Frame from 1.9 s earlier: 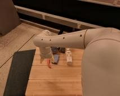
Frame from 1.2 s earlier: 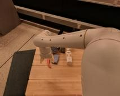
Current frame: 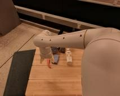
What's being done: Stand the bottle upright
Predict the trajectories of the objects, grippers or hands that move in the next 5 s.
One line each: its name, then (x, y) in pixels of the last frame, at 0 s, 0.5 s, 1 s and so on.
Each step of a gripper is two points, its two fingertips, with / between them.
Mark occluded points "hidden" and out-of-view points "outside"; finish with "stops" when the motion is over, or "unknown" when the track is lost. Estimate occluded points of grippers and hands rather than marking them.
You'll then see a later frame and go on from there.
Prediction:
robot's right gripper: (42, 63)/(54, 62) (42, 62)/(53, 61) (47, 52)/(57, 51) (50, 49)/(60, 48) (59, 44)/(70, 44) (65, 42)/(75, 42) (65, 44)/(74, 45) (65, 48)/(74, 49) (65, 49)/(73, 50) (66, 50)/(74, 51) (64, 50)/(72, 51)

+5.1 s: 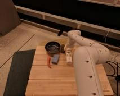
clear plastic bottle with white label: (70, 56) (69, 56) (69, 56) (69, 56) (69, 56) (69, 56) (67, 54) (65, 53) (67, 52) (69, 51) (71, 50)
robot's right gripper: (64, 50)/(72, 51) (65, 51)/(73, 52) (66, 51)/(74, 52) (65, 52)/(73, 53) (67, 52)/(71, 52) (68, 51)/(69, 51) (67, 44)/(68, 44) (65, 42)/(66, 42) (66, 40)/(67, 40) stops

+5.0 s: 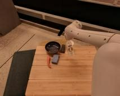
clear plastic bottle with white label: (71, 50) (69, 50) (66, 50) (65, 50) (65, 50) (64, 50) (61, 50) (60, 51) (63, 50) (65, 50) (65, 51)
blue-gray rectangular sponge: (55, 59) (55, 59) (55, 59) (55, 59) (55, 59) (55, 59) (55, 59) (56, 59) (58, 58) stops
robot's right gripper: (66, 40)/(67, 39) (65, 39)/(65, 39) (62, 40)/(63, 40) (62, 40)/(63, 40) (62, 40)/(63, 40) (60, 41)/(61, 40) (56, 41)/(56, 41) (58, 43)/(58, 42) (59, 42)/(59, 41) (62, 42)/(62, 41) (62, 43)/(63, 42)

